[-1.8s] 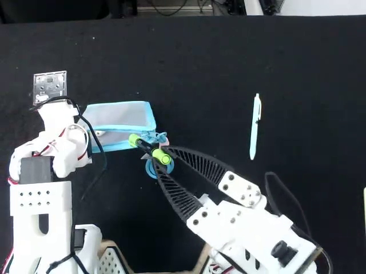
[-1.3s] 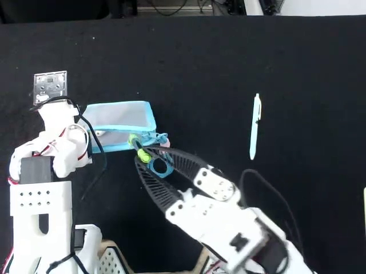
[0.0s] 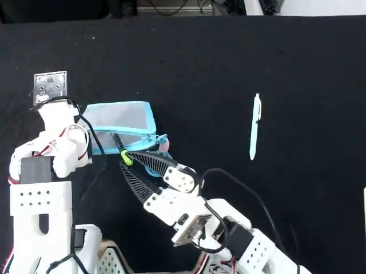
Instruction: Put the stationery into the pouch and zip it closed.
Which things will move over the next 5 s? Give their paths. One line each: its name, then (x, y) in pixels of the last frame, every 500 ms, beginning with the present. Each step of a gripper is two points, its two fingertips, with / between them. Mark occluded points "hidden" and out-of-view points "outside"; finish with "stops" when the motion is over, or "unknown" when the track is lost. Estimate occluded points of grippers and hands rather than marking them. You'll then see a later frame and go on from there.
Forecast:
green and black marker: (120, 145) (118, 146) (115, 147) (111, 147) (110, 148) (109, 146) hidden hidden hidden hidden hidden
right gripper: (120, 162)/(125, 152) (120, 162)/(125, 154) (122, 165)/(128, 157) (124, 169)/(130, 160) (125, 170)/(131, 161) (125, 169)/(131, 159) (125, 169)/(137, 150) (125, 169)/(145, 135) (143, 158)/(173, 121) (173, 139)/(214, 108) (205, 122)/(256, 97)

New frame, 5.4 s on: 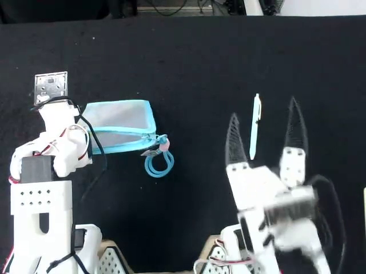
right gripper: (234, 112)/(293, 96) (209, 109)/(253, 96) (203, 116)/(245, 103) (212, 112)/(253, 101) (224, 105)/(266, 99) (235, 108)/(275, 107) (249, 108)/(287, 112) (250, 105)/(285, 109) (249, 103)/(280, 106) (252, 101)/(275, 105) (253, 101)/(265, 103)

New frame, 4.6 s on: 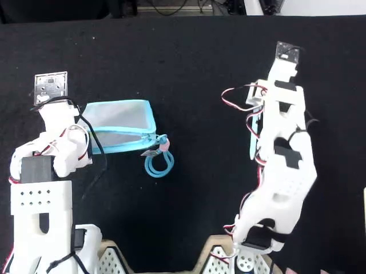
light blue pen: (255, 126) (249, 127) (241, 137) (228, 144) (223, 137) (215, 135) (202, 125) (167, 122) (148, 125) (139, 130) (130, 133)
right gripper: (252, 101)/(274, 105) (253, 101)/(263, 103) (246, 104)/(254, 106) (232, 107)/(240, 108) (227, 102)/(235, 103) (219, 104)/(229, 102) (203, 104)/(216, 99) (169, 108)/(179, 100) (149, 113)/(159, 105) (144, 122)/(153, 115) (139, 131)/(148, 124)

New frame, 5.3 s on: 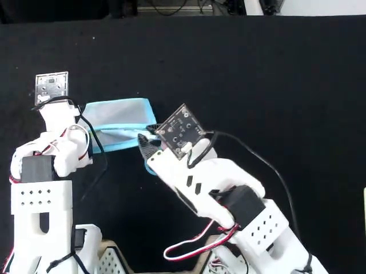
light blue pen: (128, 134) (122, 140) (118, 143) (118, 141) (117, 131) (117, 127) (115, 127) hidden hidden hidden hidden
right gripper: (138, 134)/(146, 127) (132, 144)/(139, 137) (128, 151)/(135, 142) (128, 151)/(138, 139) (128, 154)/(151, 129) (128, 155)/(156, 126) (117, 164)/(141, 130) (114, 157)/(130, 135) (116, 154)/(127, 137) (152, 131)/(166, 117) (149, 140)/(162, 125)

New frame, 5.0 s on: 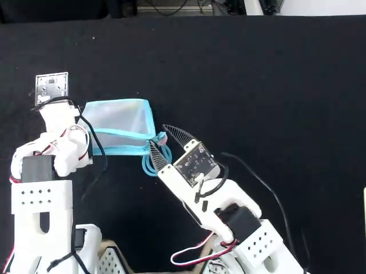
blue mesh zipper pouch: (117, 127) (113, 126) (108, 125) stops
left gripper: (81, 130)/(86, 130) (75, 129)/(81, 128) (70, 128)/(75, 127) stops
right gripper: (149, 140)/(162, 125) (148, 144)/(159, 129) (147, 148)/(156, 132) (146, 146)/(155, 130) (145, 142)/(155, 127) (144, 139)/(156, 124) (144, 140)/(160, 123) (144, 141)/(162, 123) (145, 144)/(157, 128) (147, 144)/(155, 130) (148, 143)/(156, 129)

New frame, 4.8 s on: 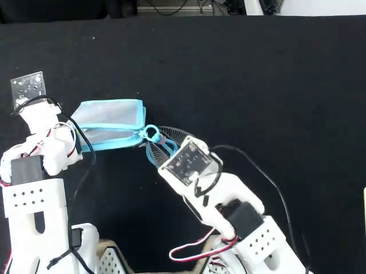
blue mesh zipper pouch: (108, 125) (108, 125) (109, 124) (111, 124) (111, 124) (111, 125) (110, 131) (108, 127) (110, 112) (113, 103) (114, 102)
left gripper: (69, 127)/(74, 127) (69, 127)/(74, 127) (71, 127)/(77, 126) (74, 126)/(79, 125) (76, 124)/(82, 124) (76, 125)/(83, 126) (71, 130)/(78, 131) (57, 125)/(69, 125) (41, 111)/(59, 107) (51, 108)/(73, 103) (84, 110)/(104, 107)
right gripper: (148, 141)/(156, 127) (149, 146)/(157, 132) (149, 146)/(157, 132) (149, 146)/(158, 133) (149, 147)/(158, 133) (151, 147)/(160, 133) (151, 138)/(159, 125) (143, 124)/(151, 108) (135, 113)/(144, 98) (130, 106)/(139, 92) (130, 106)/(139, 92)

